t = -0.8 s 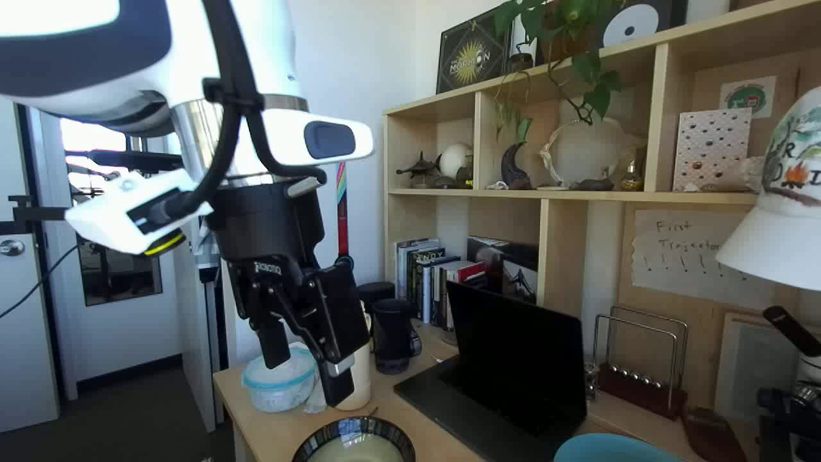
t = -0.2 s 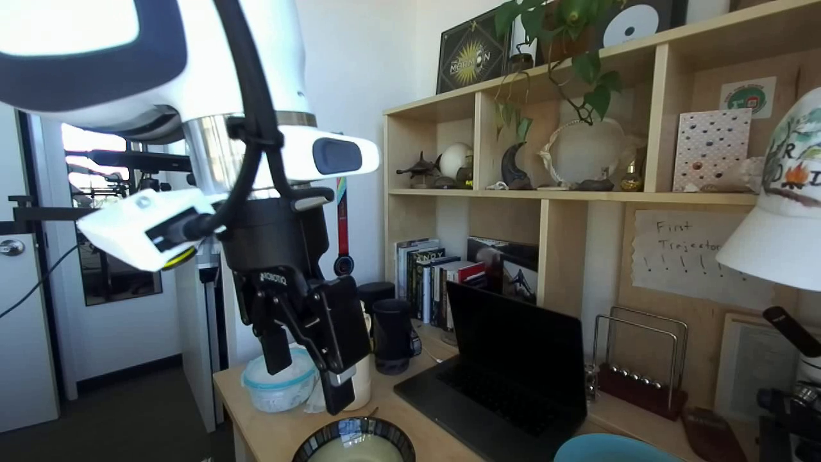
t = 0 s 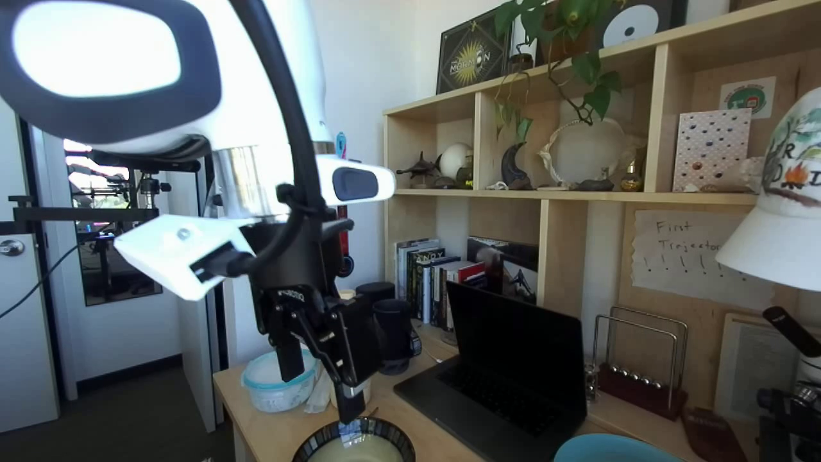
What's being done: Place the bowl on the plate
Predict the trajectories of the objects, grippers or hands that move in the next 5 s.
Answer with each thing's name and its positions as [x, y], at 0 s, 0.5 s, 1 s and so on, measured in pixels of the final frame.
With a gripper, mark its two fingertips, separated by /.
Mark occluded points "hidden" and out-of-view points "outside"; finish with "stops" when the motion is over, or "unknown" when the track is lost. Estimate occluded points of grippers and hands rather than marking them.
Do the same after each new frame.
dark-rimmed ceramic bowl: [354, 456] [354, 456] [354, 456] hidden hidden hidden [354, 459] [368, 451] [425, 396] [486, 340] [502, 327]
gripper: [351, 413]/[295, 377] [382, 438]/[338, 398] outside/[344, 436] outside outside outside outside outside [440, 423]/[439, 417] [498, 369]/[496, 363] [513, 351]/[511, 345]

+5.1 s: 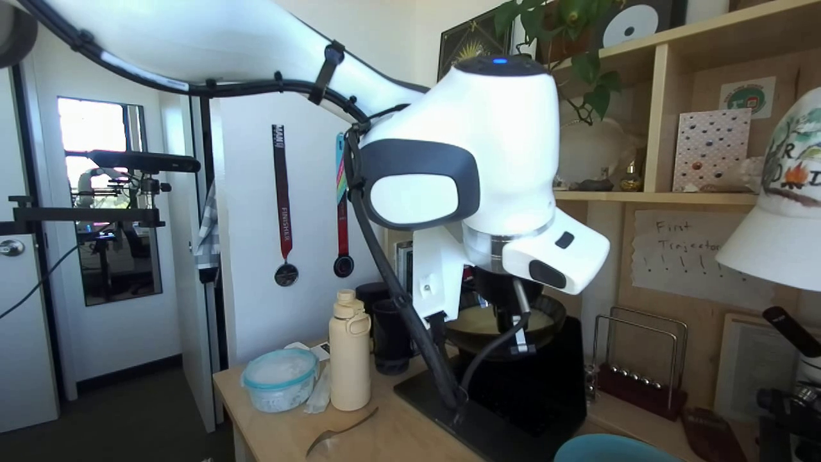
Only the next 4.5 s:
dark-rimmed ceramic bowl: [503, 327] [526, 405] [586, 435] hidden hidden hidden hidden [627, 461] stops
gripper: [512, 356]/[511, 350] [539, 439]/[537, 432] outside outside outside outside outside outside/[649, 424] [614, 420]/[595, 361] [557, 403]/[529, 356]

